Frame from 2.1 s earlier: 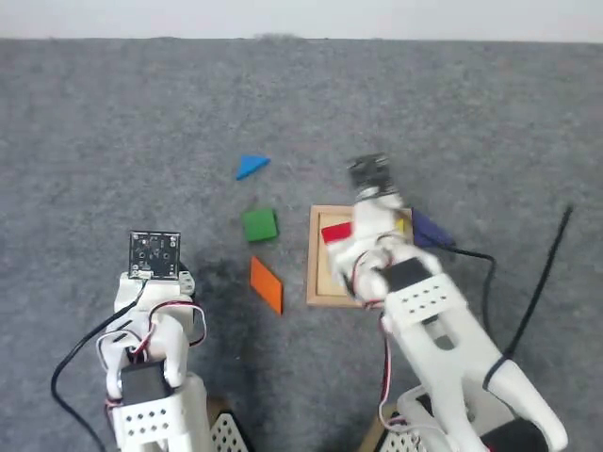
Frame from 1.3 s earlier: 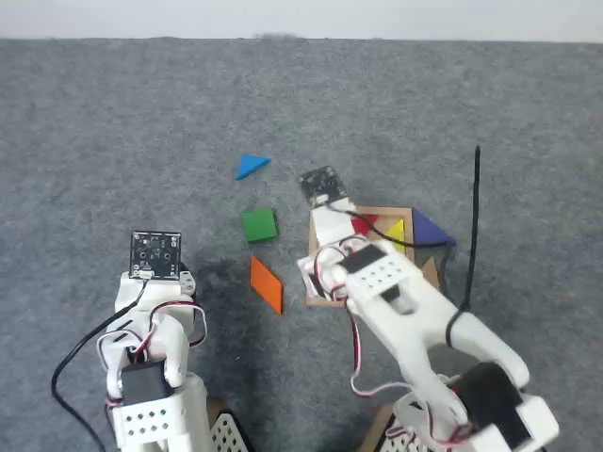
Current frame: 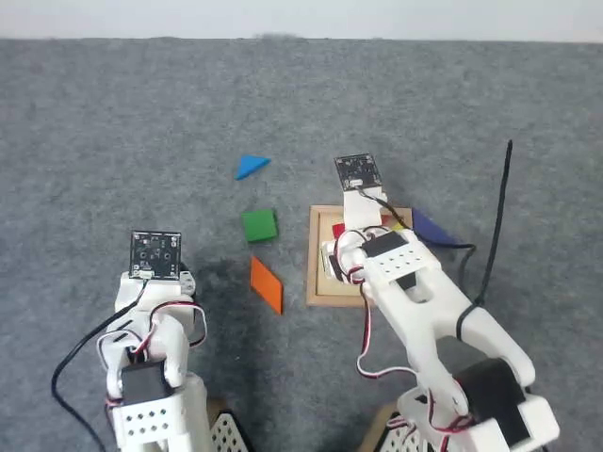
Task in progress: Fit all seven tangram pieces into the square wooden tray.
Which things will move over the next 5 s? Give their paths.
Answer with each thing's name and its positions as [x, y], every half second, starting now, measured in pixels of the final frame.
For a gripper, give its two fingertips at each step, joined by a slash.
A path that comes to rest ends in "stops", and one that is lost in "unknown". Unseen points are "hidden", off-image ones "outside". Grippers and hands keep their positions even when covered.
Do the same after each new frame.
red large triangle: [354, 240] [349, 240] [345, 239] [340, 237] [345, 235] [368, 231] [387, 227] [395, 225] stops
yellow large triangle: [392, 255] [392, 255] [392, 255] [391, 255] [390, 254] hidden hidden [402, 241] stops
square wooden tray: [360, 256] [360, 256] [360, 256] [359, 256] [362, 255] [371, 252] [376, 250] stops
right gripper: [360, 252]/[349, 254] [354, 255]/[342, 257] [350, 256]/[338, 257] [347, 256]/[336, 257] [358, 253]/[347, 255] [385, 244]/[375, 249] [415, 236]/[406, 243] [433, 222]/[424, 228] [429, 200]/[418, 201] [420, 197]/[408, 199] [409, 201]/[398, 202]

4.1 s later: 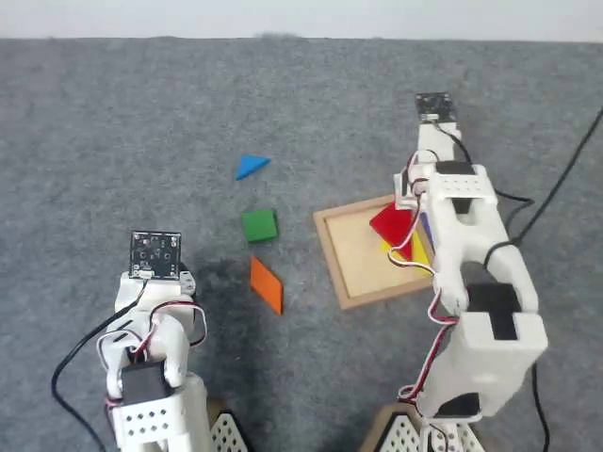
red large triangle: [396, 225] [396, 226] [396, 227] [396, 227] [387, 224] [380, 222] [378, 223] [377, 223] [370, 218] stops
right gripper: [428, 195]/[416, 196] [418, 198]/[406, 199] [407, 201]/[396, 203] [409, 202]/[398, 204] [387, 206]/[377, 209] [380, 214]/[370, 217] [397, 222]/[386, 225] [414, 230]/[403, 232] [407, 232]/[396, 234] [412, 231]/[400, 234] [427, 227]/[416, 229]

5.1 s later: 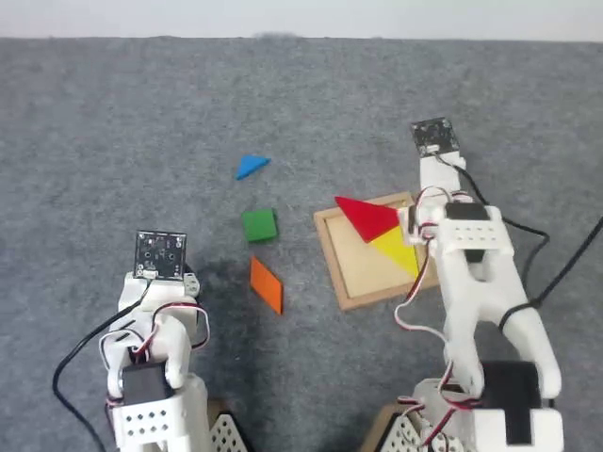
right gripper: [426, 222]/[415, 224] [419, 234]/[408, 235] [431, 227]/[419, 229] [407, 203]/[396, 206] [387, 199]/[375, 202] [366, 196]/[355, 198] [352, 196]/[341, 199] [350, 201]/[338, 205] [351, 206]/[340, 210] [367, 215]/[355, 218] [385, 224]/[374, 227]

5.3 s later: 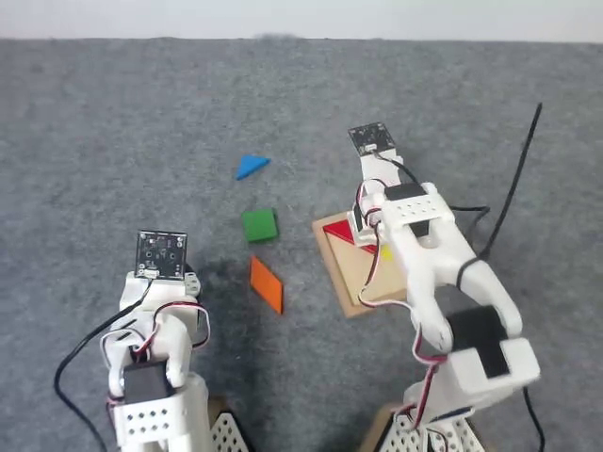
orange parallelogram: [267, 284] [267, 284] [267, 284] [267, 284] [267, 284] [267, 284] [267, 284] hidden hidden hidden [334, 240]
right gripper: [385, 223]/[374, 226] [383, 245]/[372, 248] [376, 273]/[366, 278] [358, 284]/[349, 290] [366, 277]/[355, 282] [327, 270]/[313, 281] [289, 279]/[265, 298] [281, 281]/[258, 300] [277, 285]/[260, 300] [289, 280]/[275, 291] [355, 246]/[338, 252]

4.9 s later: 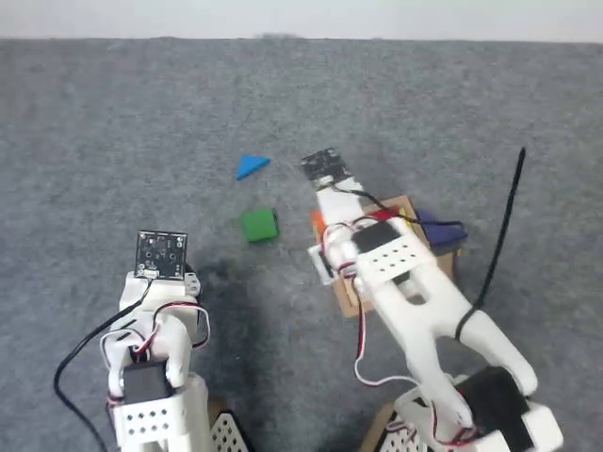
orange parallelogram: [328, 238] [357, 249] [343, 274] [355, 264] [356, 265] hidden [359, 264] [360, 264] [361, 264] [362, 262] hidden
right gripper: [351, 245]/[334, 252] [375, 250]/[356, 250] [352, 269]/[334, 274] [365, 261]/[348, 268] [366, 259]/[346, 268] [361, 271]/[346, 281] [373, 272]/[362, 278] [374, 265]/[363, 270] [371, 265]/[360, 270] [370, 262]/[360, 266] [377, 256]/[366, 259]

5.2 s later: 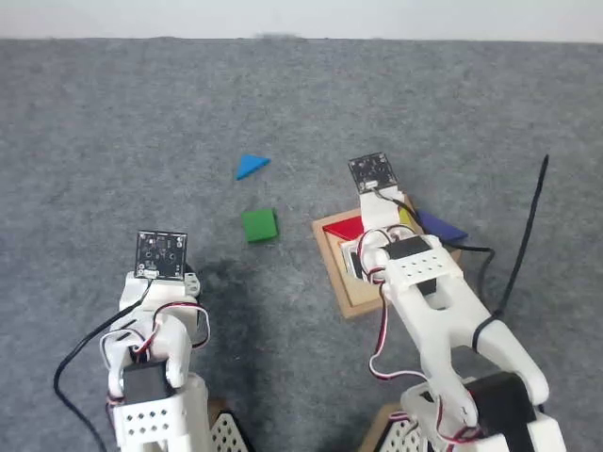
orange parallelogram: hidden hidden hidden [377, 268] [366, 268] hidden hidden hidden [400, 277] stops
right gripper: [380, 253]/[368, 256] [380, 255]/[368, 259] [405, 254]/[394, 258] [407, 253]/[397, 258] [394, 254]/[384, 258] [386, 257]/[376, 260] [378, 259]/[367, 263] [399, 260]/[388, 265] [432, 257]/[422, 262] [447, 247]/[435, 250] [461, 237]/[448, 239]

